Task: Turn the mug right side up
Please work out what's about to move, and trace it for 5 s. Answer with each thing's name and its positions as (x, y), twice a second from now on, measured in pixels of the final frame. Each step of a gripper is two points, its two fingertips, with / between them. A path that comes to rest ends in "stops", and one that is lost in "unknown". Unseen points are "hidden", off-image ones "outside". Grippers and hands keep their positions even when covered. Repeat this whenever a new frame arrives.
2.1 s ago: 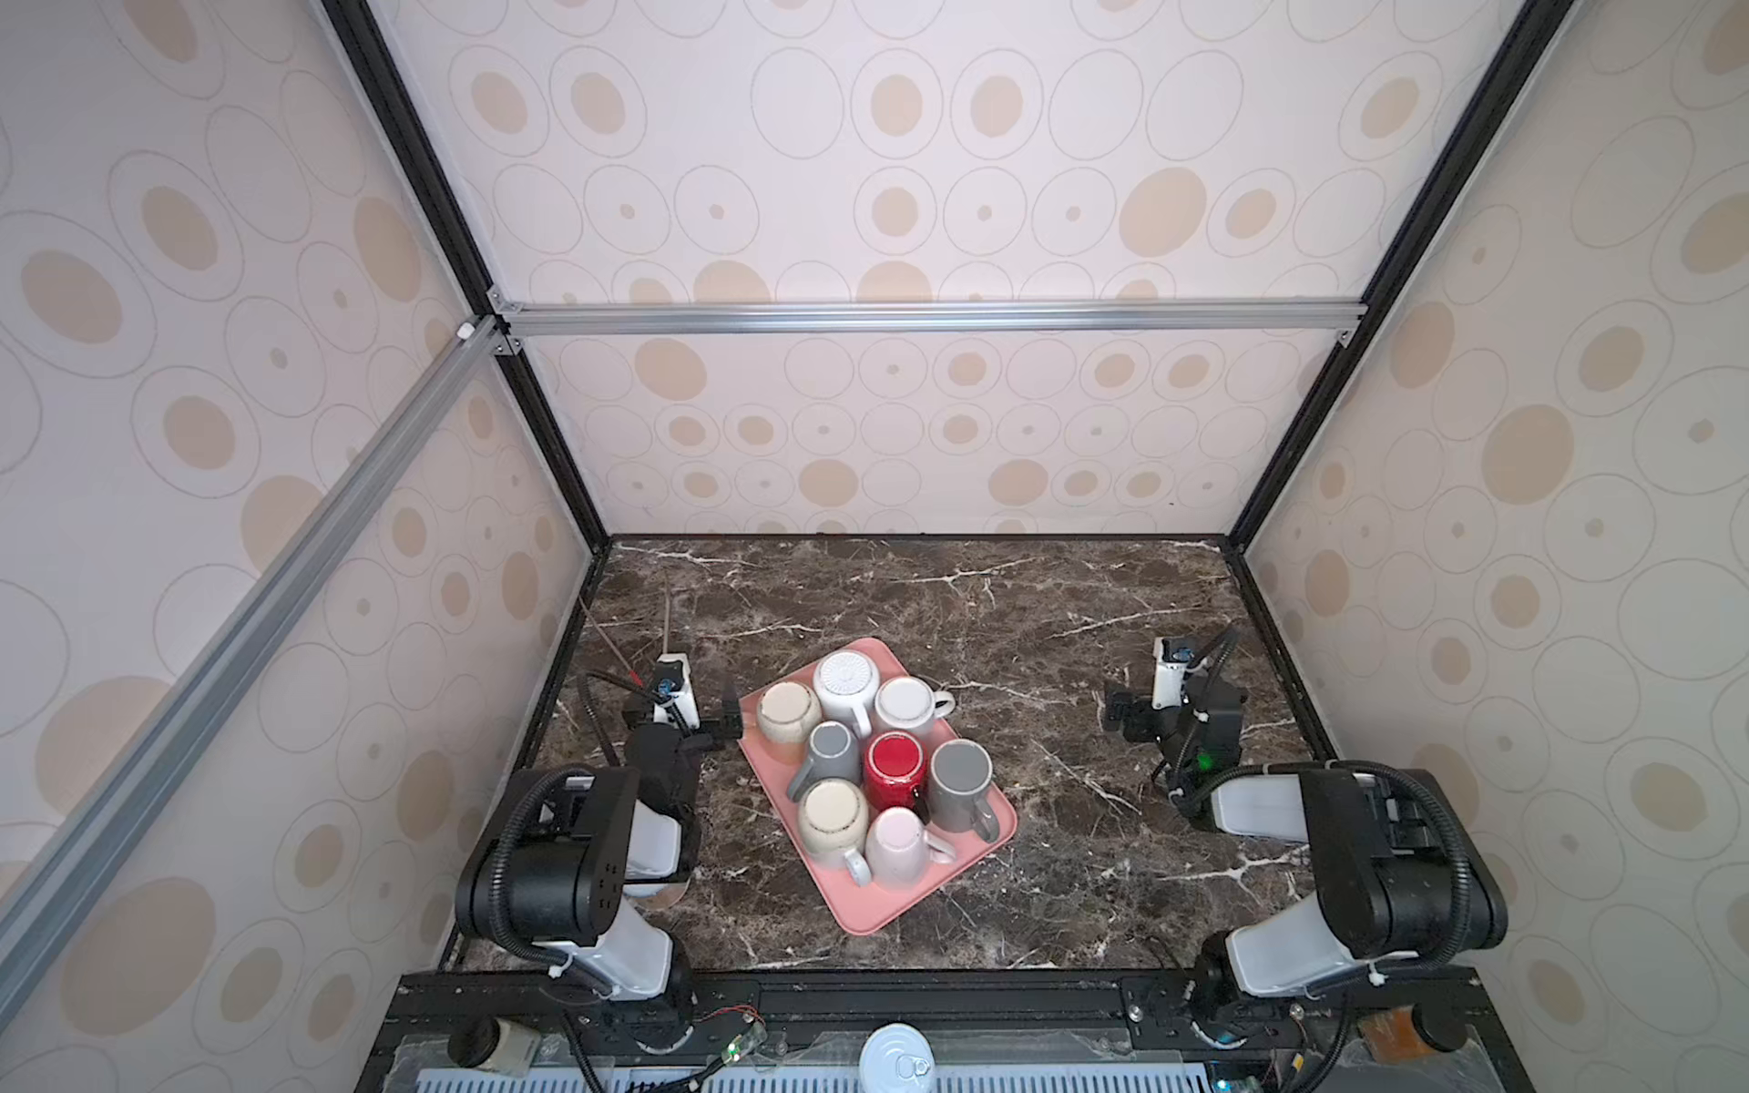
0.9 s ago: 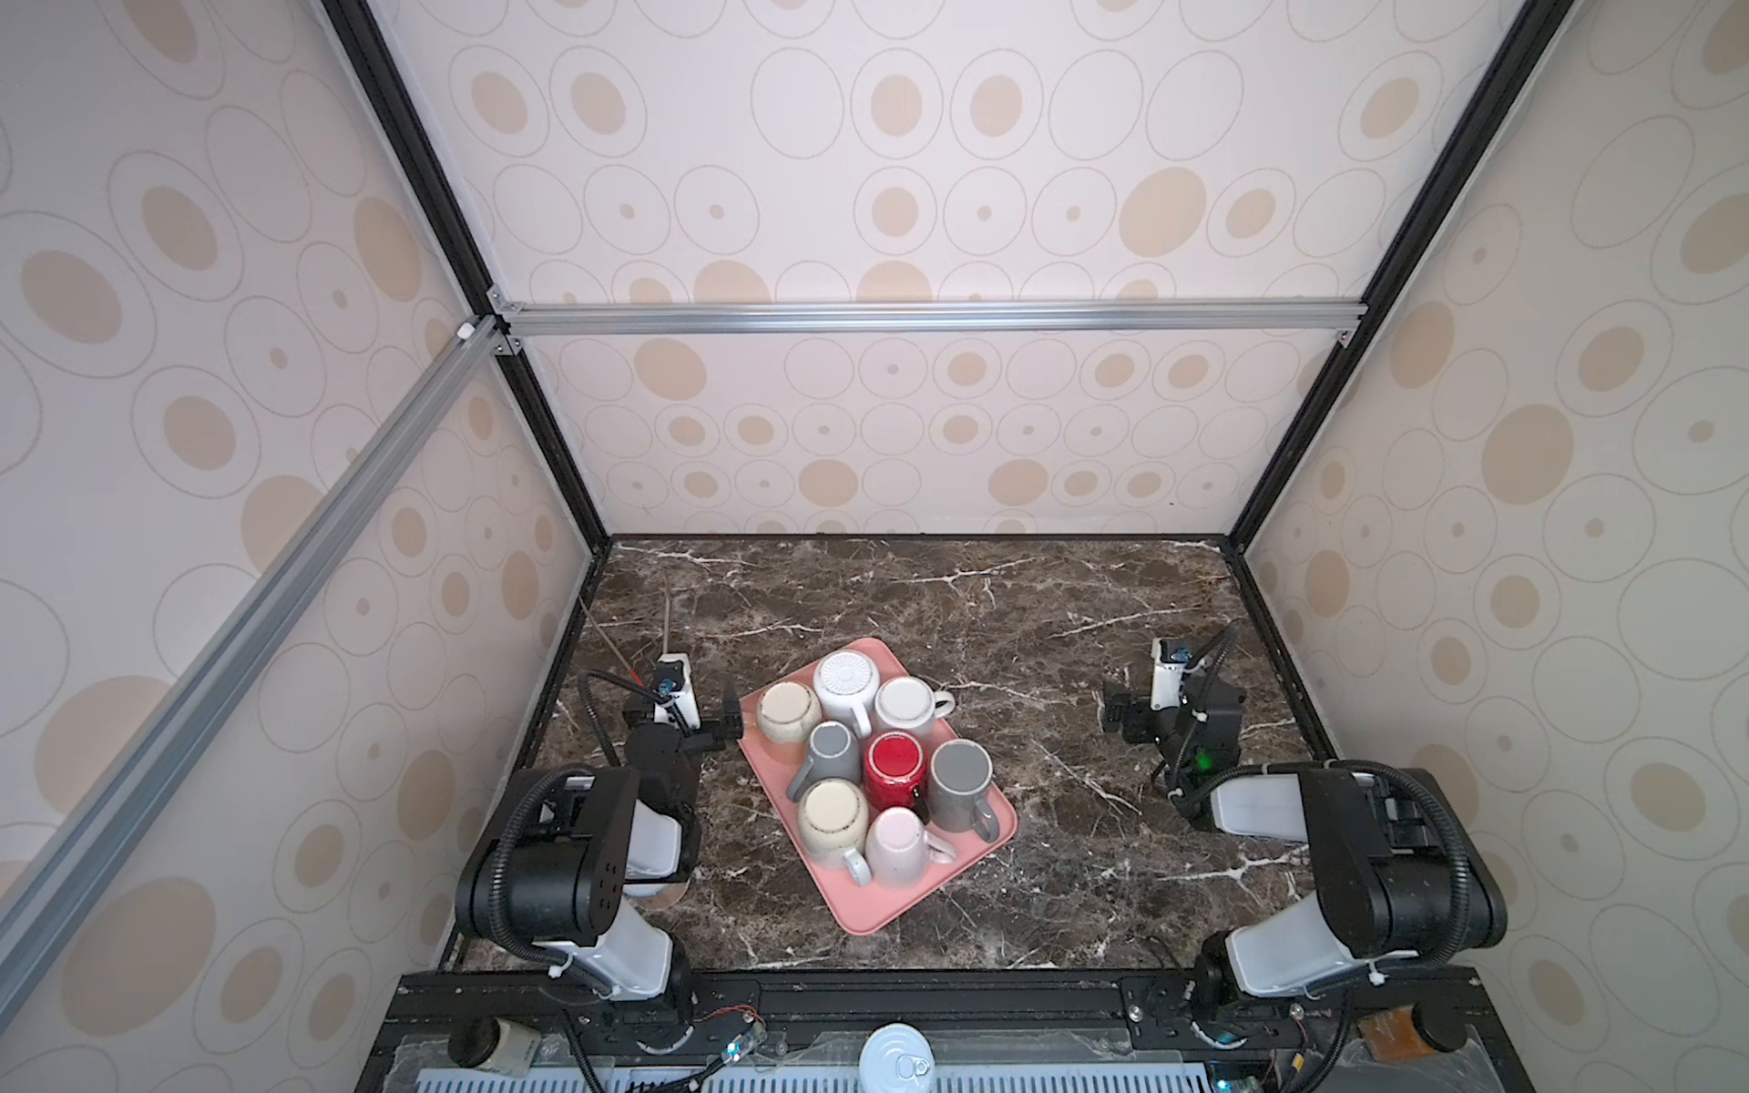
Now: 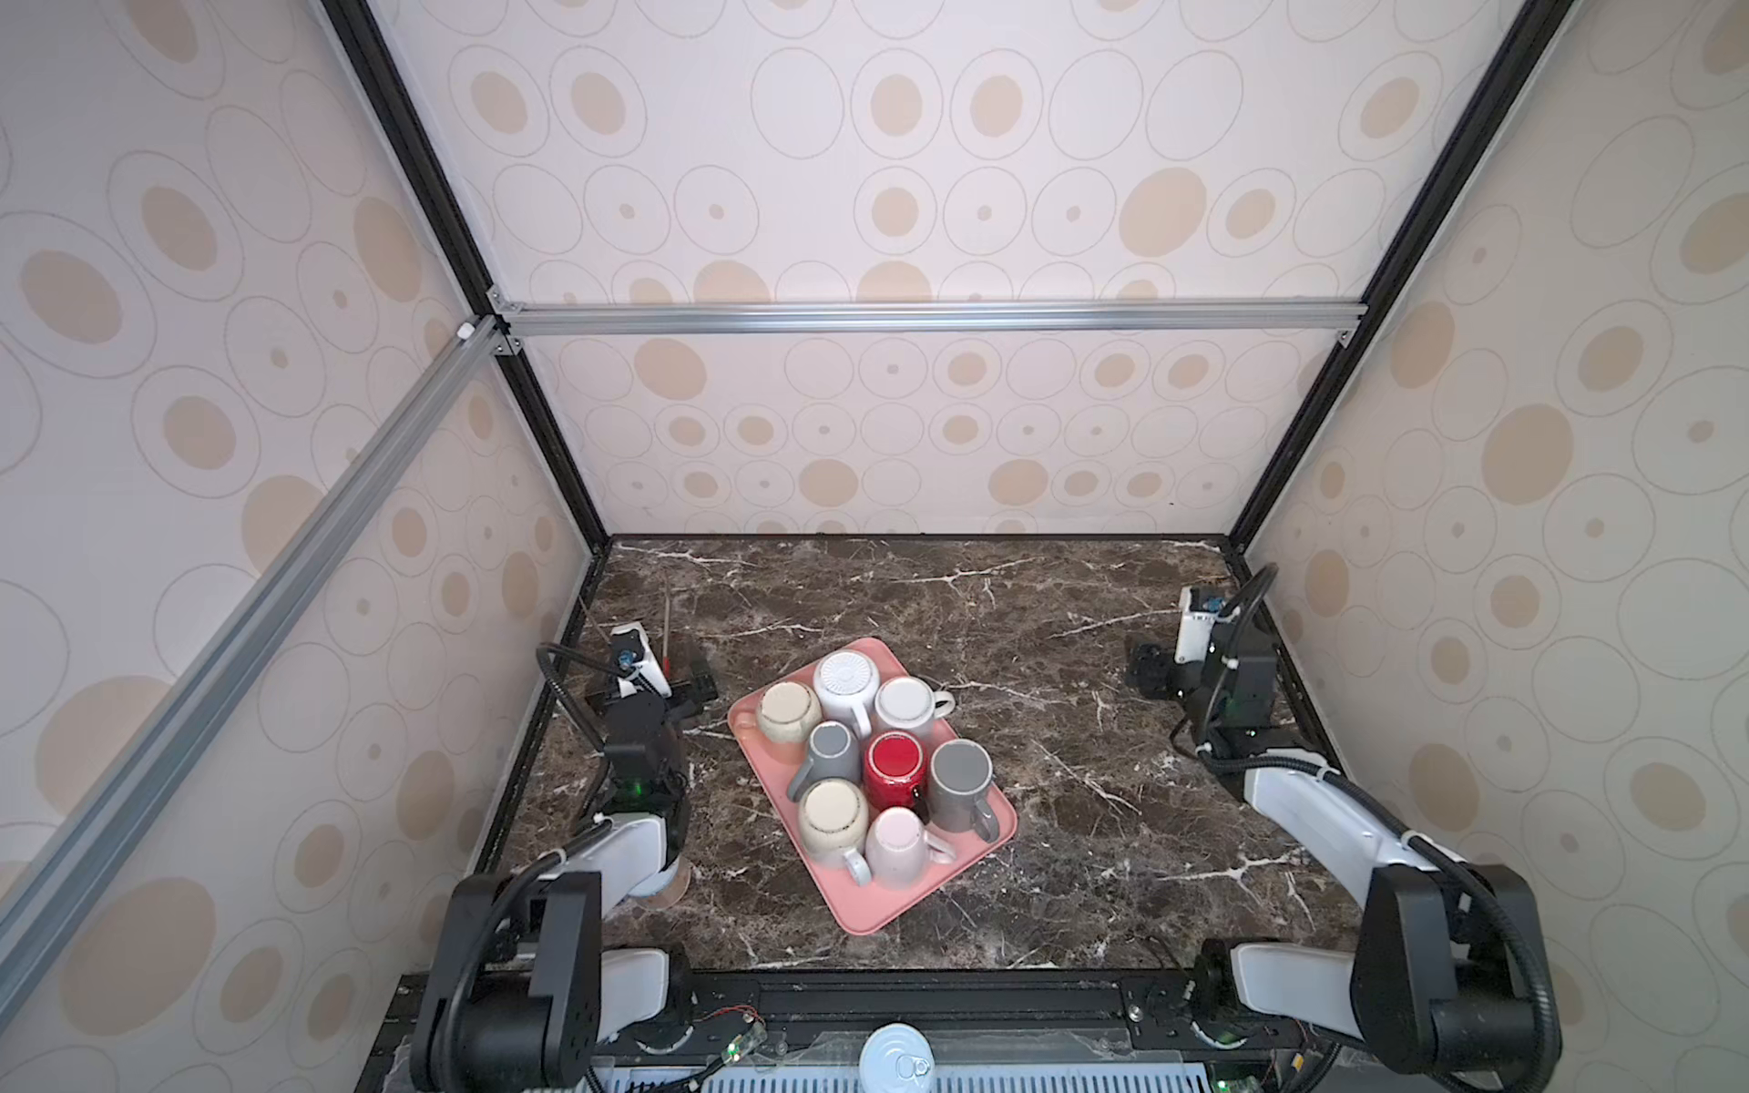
pink tray: (872, 784) (872, 784) (872, 784) (888, 776) (944, 736) (1010, 673) (1031, 656) stops
large gray mug: (959, 784) (959, 784) (957, 788) (971, 788) (1018, 757) (1065, 710) (1083, 695) stops
pale pink mug: (899, 844) (899, 844) (899, 844) (915, 836) (959, 793) (998, 722) (1011, 700) stops
red mug: (894, 771) (894, 771) (894, 771) (908, 763) (960, 725) (1024, 670) (1045, 655) stops
small gray mug: (828, 757) (828, 757) (828, 757) (844, 745) (903, 700) (982, 631) (1012, 610) (1025, 606) stops
cream mug: (834, 822) (834, 822) (834, 822) (850, 812) (901, 764) (958, 679) (980, 652) (991, 646) stops
beige mug: (787, 719) (787, 719) (787, 719) (803, 709) (867, 662) (963, 593) (1001, 570) (1017, 566) stops
wide white mug: (847, 689) (847, 689) (847, 689) (863, 681) (927, 645) (1023, 593) (1062, 578) (1079, 575) stops
off-white mug: (907, 713) (907, 713) (907, 713) (921, 707) (982, 675) (1061, 634) (1087, 623) stops
robot's left gripper: (617, 659)/(691, 640) (661, 709)/(705, 685) (752, 819)/(772, 803) (795, 810)/(799, 806) (854, 753)/(856, 751) (924, 654)/(926, 652) (956, 635)/(961, 633) (981, 613)/(998, 613) (1085, 748)/(1118, 763) (1080, 709)/(1114, 722) (1081, 721)/(1092, 725)
robot's right gripper: (1134, 638)/(1190, 641) (993, 755)/(1032, 753) (973, 773)/(1006, 773) (988, 767)/(997, 768) (1043, 743)/(1048, 744) (1098, 706)/(1101, 708) (1120, 724)/(1139, 736) (1131, 752)/(1151, 765) (1138, 770)/(1157, 785) stops

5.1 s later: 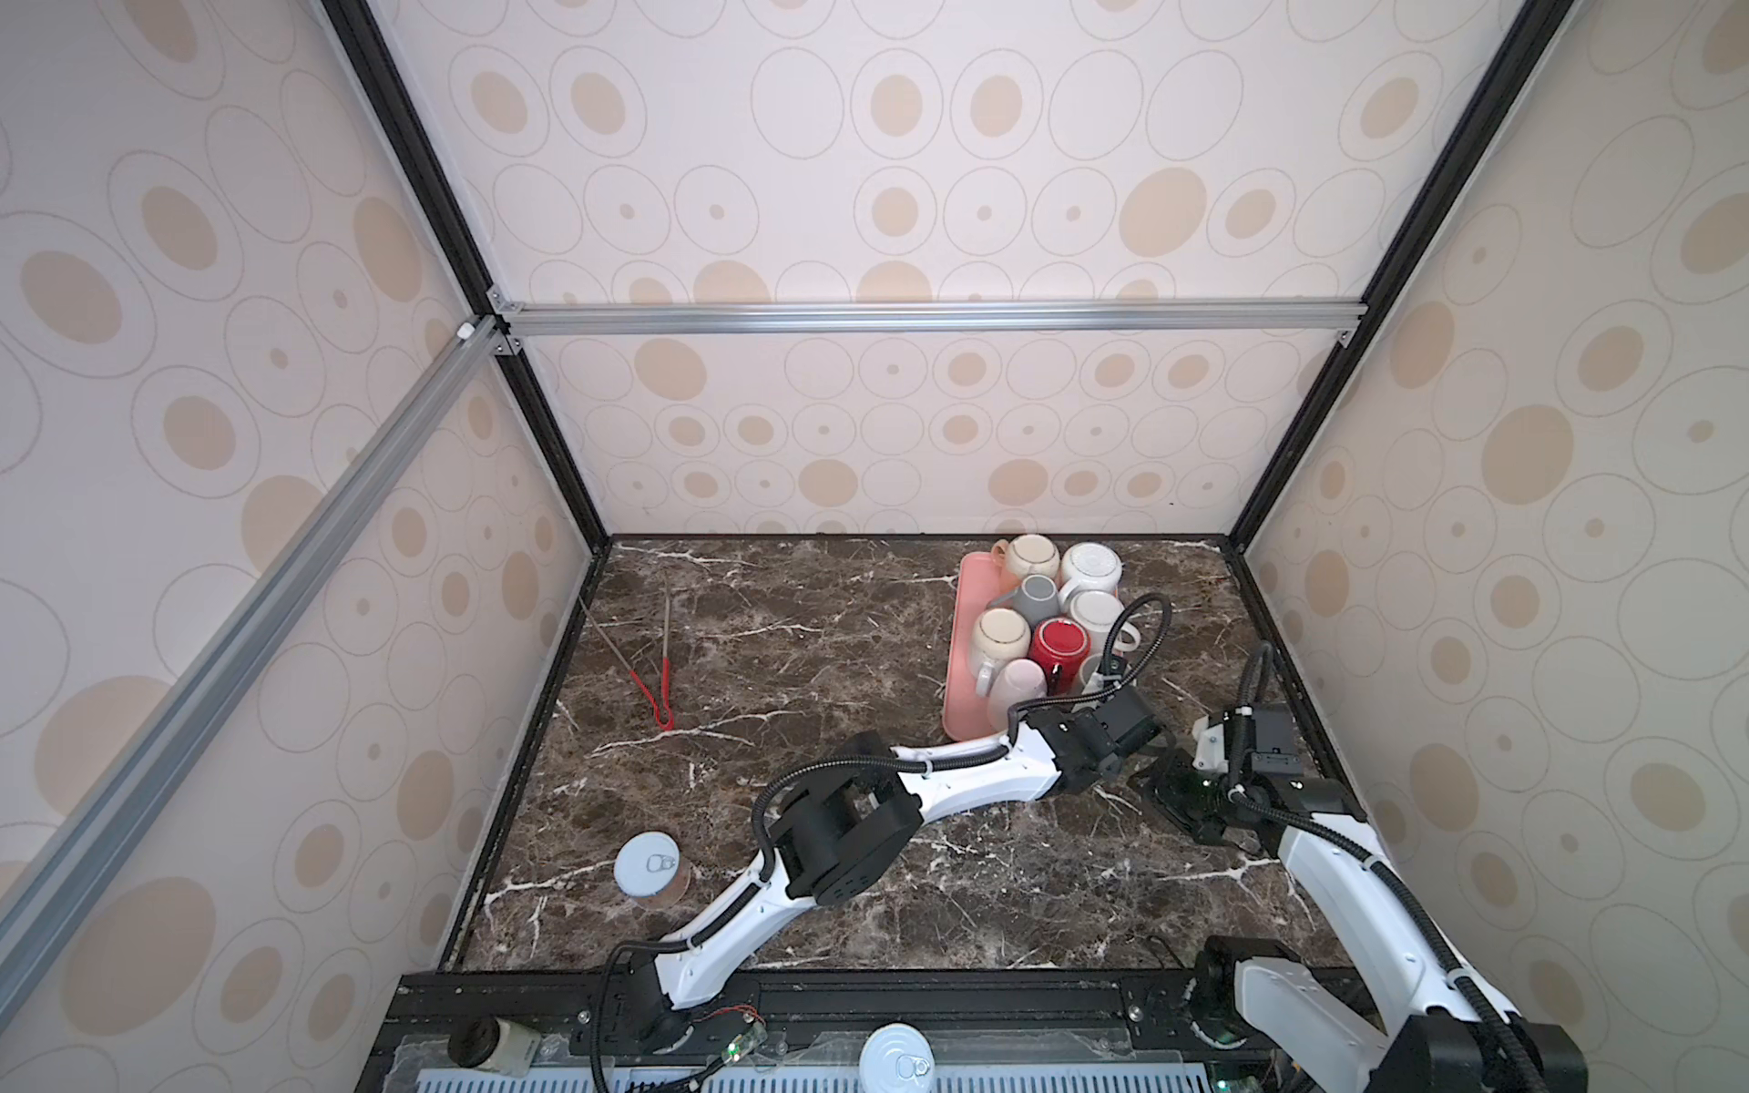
large gray mug: (1096, 702) (1087, 690) (1072, 646) (1037, 567) (1018, 545) (1005, 541) (987, 539) (970, 535) (961, 533) (935, 533) (911, 542)
robot's left gripper: (1081, 722)/(1091, 726) (1074, 730)/(1083, 733) (1052, 678)/(1061, 679) (1030, 606)/(1036, 607) (1012, 582)/(1015, 583) (1004, 581)/(1007, 582) (990, 581)/(992, 582) (978, 582)/(980, 583) (963, 591)/(965, 592) (926, 613)/(941, 614) (858, 628)/(883, 627)
robot's right gripper: (1134, 778)/(1152, 794) (1130, 779)/(1143, 791) (1136, 733)/(1145, 743) (1131, 673)/(1134, 678) (1043, 637)/(1044, 641) (1022, 601)/(1019, 609) (1005, 587)/(1002, 593) (986, 582)/(981, 588) (974, 587)/(972, 590) (957, 572)/(958, 574) (917, 571)/(921, 573)

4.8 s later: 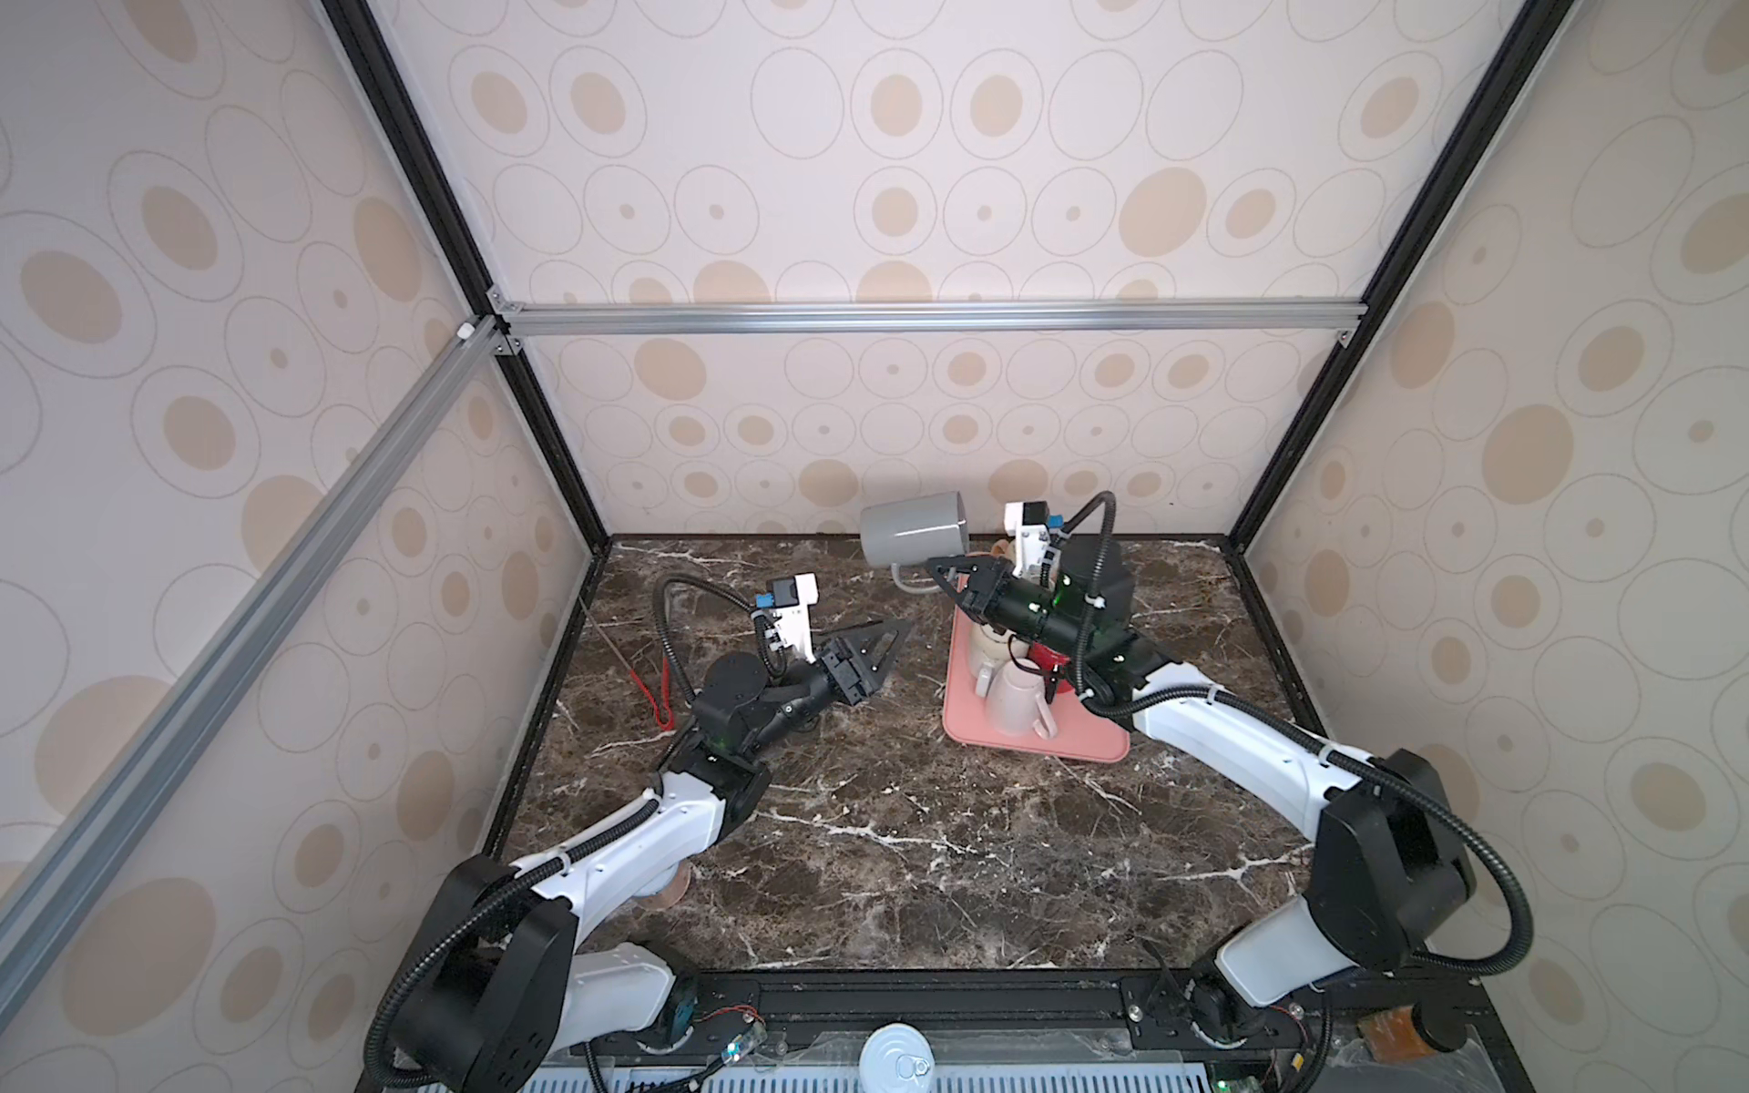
large gray mug: (915, 533) (904, 556) (893, 578) (884, 586) stops
pale pink mug: (1017, 694) (1017, 694) (1017, 694) (1017, 694) (1017, 694) (1017, 694) (1017, 694) (1010, 695) (978, 702) stops
robot's left gripper: (884, 624)/(905, 625) (821, 629)/(856, 630) (794, 642)/(833, 641) (795, 641)/(835, 640) (796, 636)/(836, 635) (827, 647)/(864, 645) (914, 694)/(947, 697) (924, 695)/(958, 699) (918, 692)/(954, 695) (947, 720)/(987, 728) (944, 715)/(973, 722)
robot's right gripper: (930, 564)/(933, 566) (898, 593)/(904, 595) (885, 609)/(892, 608) (888, 593)/(894, 591) (870, 583)/(893, 577) (925, 562)/(952, 560) (1074, 677)/(1086, 679) (1041, 697)/(1051, 699) (985, 725)/(993, 727) (1023, 720)/(1031, 722) (1036, 733)/(1045, 736)

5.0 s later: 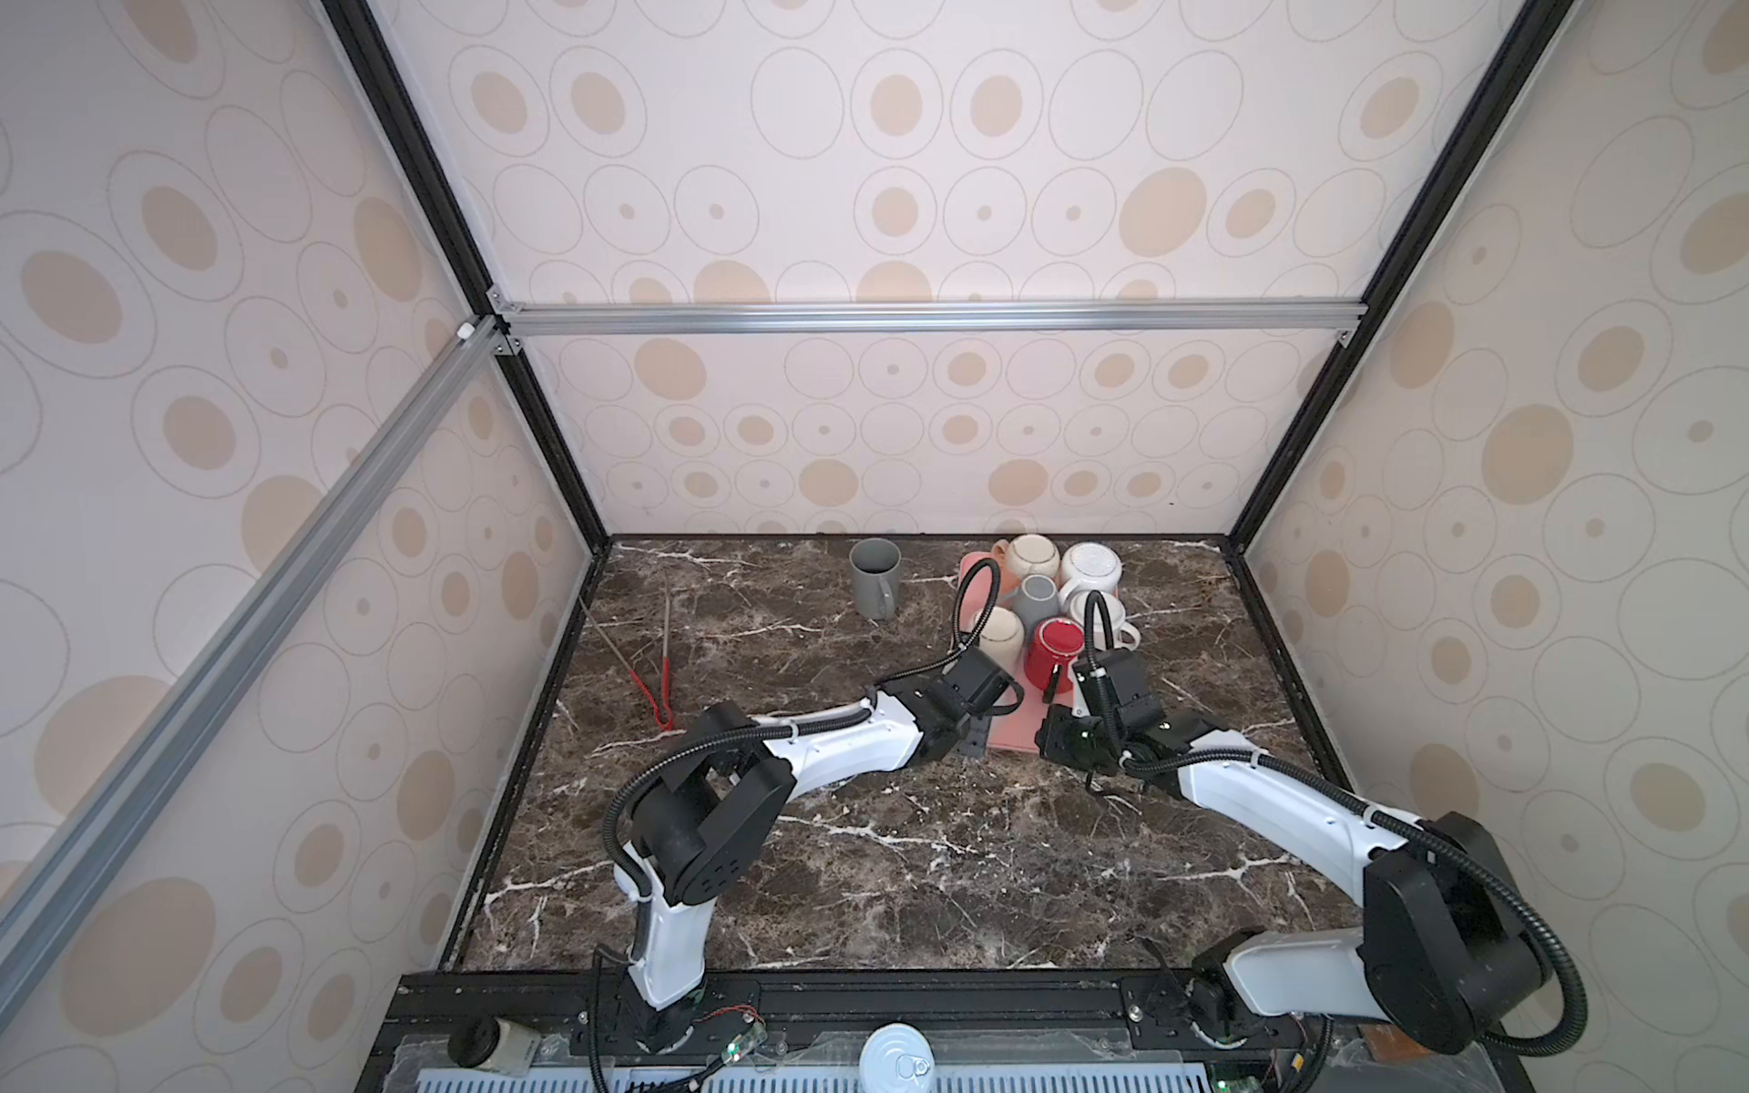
pale pink mug: (984, 700) (986, 700) (986, 699) (984, 695) (958, 669) (927, 594) (916, 556) (917, 552) (918, 549) (910, 557) (880, 571)
robot's left gripper: (944, 715)/(973, 722) (959, 716)/(970, 719) (965, 715)/(974, 718) (969, 720)/(977, 724) (936, 702)/(944, 703) (920, 614)/(926, 613) (912, 586)/(915, 586) (918, 589)/(919, 589) (915, 593)/(916, 593) (877, 614)/(888, 617) (789, 640)/(820, 640)
robot's right gripper: (1036, 733)/(1045, 736) (1038, 740)/(1046, 742) (1038, 740)/(1046, 743) (1038, 733)/(1046, 736) (1036, 717)/(1043, 720) (1001, 669)/(1007, 671) (945, 631)/(956, 629) (937, 603)/(946, 602) (925, 599)/(927, 599) (926, 603)/(930, 602) (896, 606)/(902, 603)

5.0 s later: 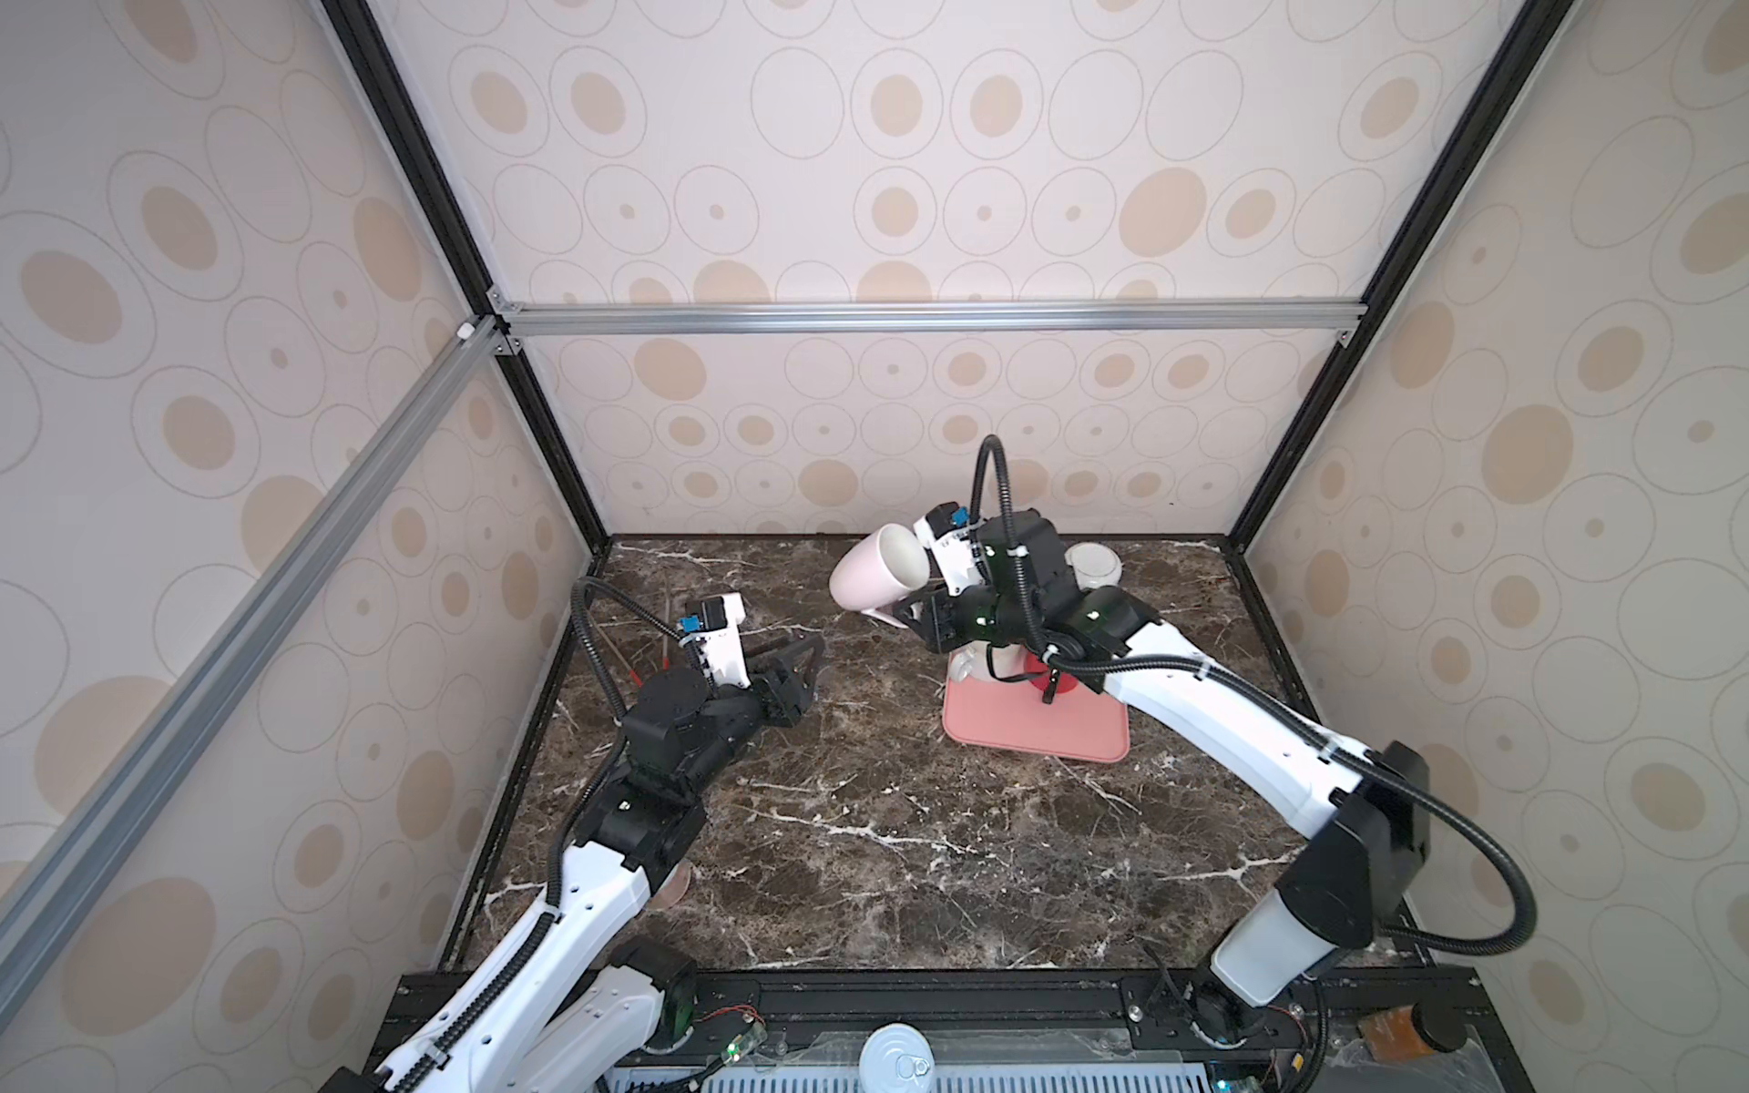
pale pink mug: (880, 571) (858, 616) (853, 620) stops
red mug: (1055, 653) (1055, 653) (1055, 653) (1055, 653) (1055, 653) (1055, 653) hidden (1055, 653) (1055, 653) (1043, 660) (1014, 677)
robot's left gripper: (789, 640)/(820, 640) (767, 667)/(804, 666) (769, 675)/(804, 672) (770, 679)/(806, 676) (771, 681)/(808, 678) (794, 687)/(823, 684) (871, 704)/(901, 707) (970, 681)/(1002, 691) (1023, 683)/(1058, 697) (1032, 679)/(1041, 682) (985, 719)/(1005, 729)
robot's right gripper: (896, 606)/(902, 603) (873, 644)/(879, 641) (871, 643)/(877, 639) (860, 636)/(874, 627) (853, 633)/(873, 620) (875, 605)/(898, 593) (986, 651)/(1013, 644) (1101, 708)/(1129, 713) (1107, 744)/(1135, 751) stops

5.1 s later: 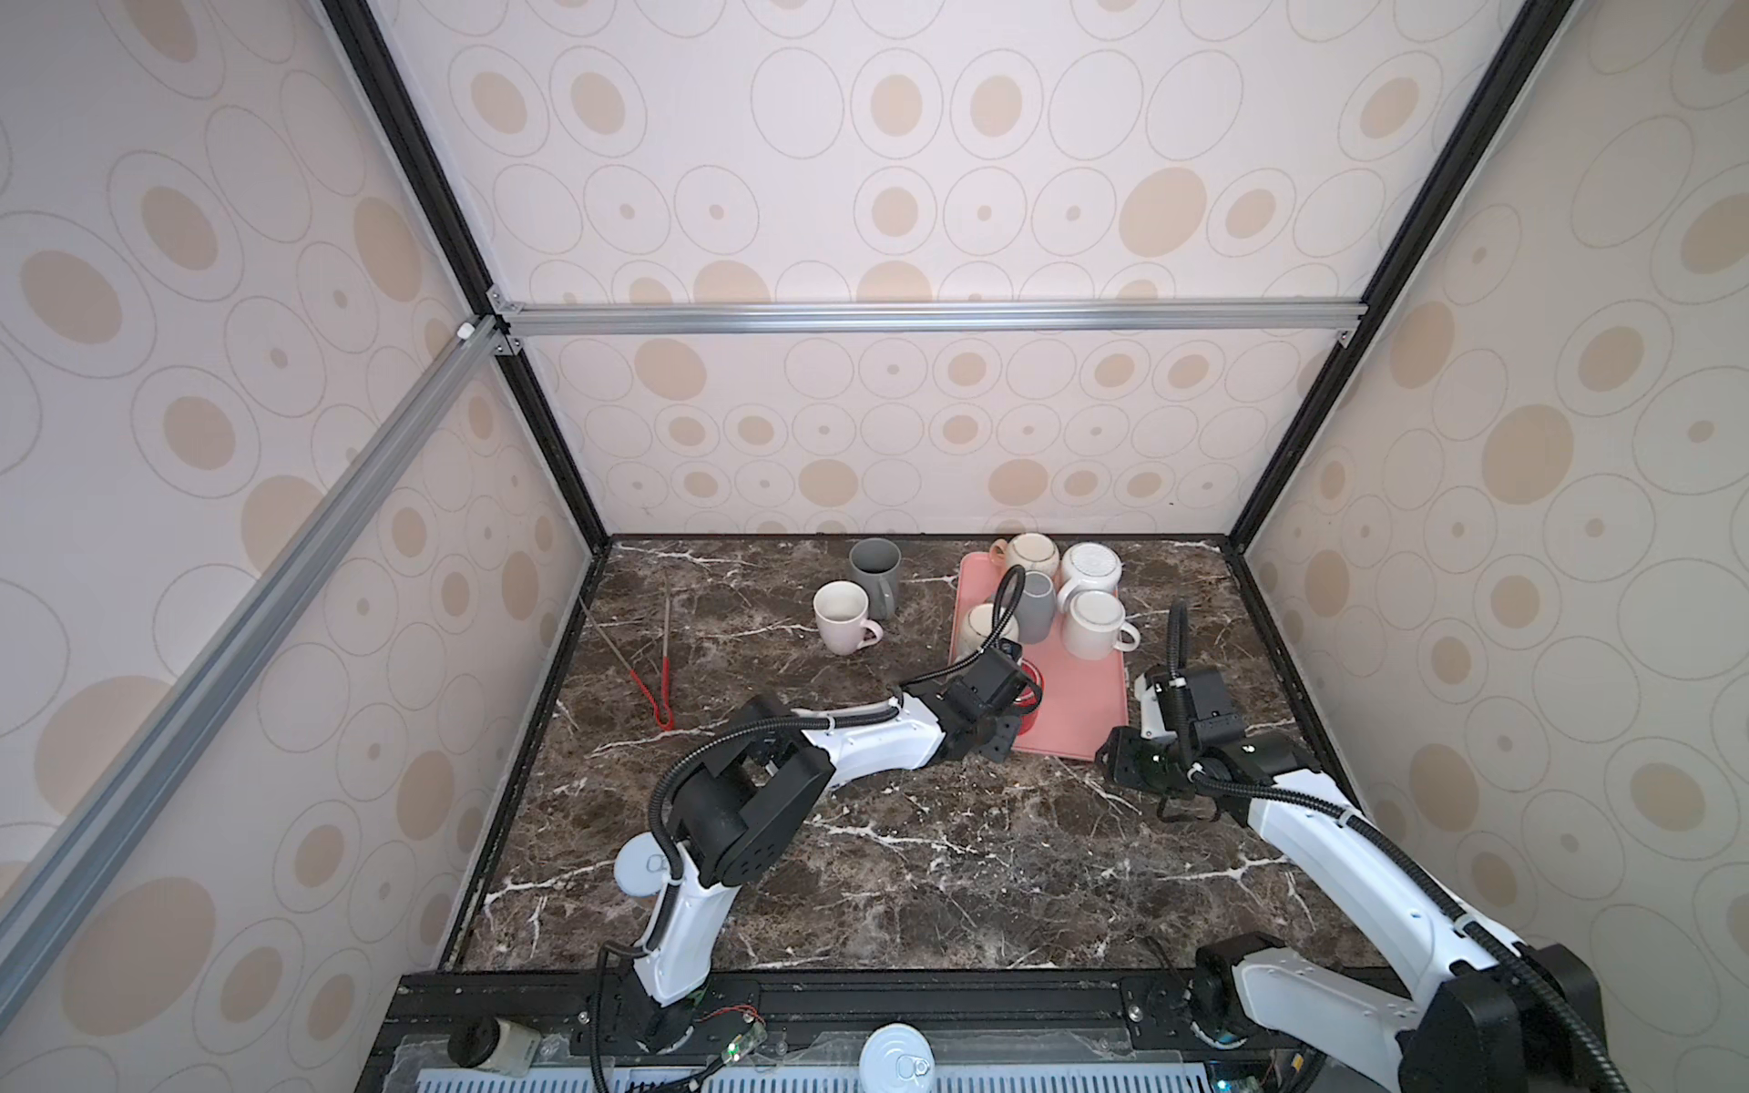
red mug: (1008, 680) (1017, 678) (1014, 678) (1009, 655) (939, 604) (901, 548) (899, 545) (896, 549) (880, 549) (869, 544) (855, 532)
robot's left gripper: (980, 716)/(1007, 729) (996, 711)/(1010, 718) (995, 714)/(1003, 718) (990, 685)/(998, 687) (935, 636)/(940, 636) (905, 594)/(907, 594) (901, 591)/(903, 592) (901, 600)/(902, 602) (888, 601)/(889, 603) (879, 599)/(881, 603) (854, 614)/(862, 619)
robot's right gripper: (1098, 754)/(1126, 761) (1098, 759)/(1126, 766) (1100, 764)/(1127, 771) (1110, 743)/(1136, 751) (1060, 698)/(1076, 704) (961, 664)/(970, 660) (926, 613)/(930, 611) (902, 606)/(902, 605) (897, 605)/(896, 604) (887, 601)/(886, 601) (872, 585)/(872, 585)

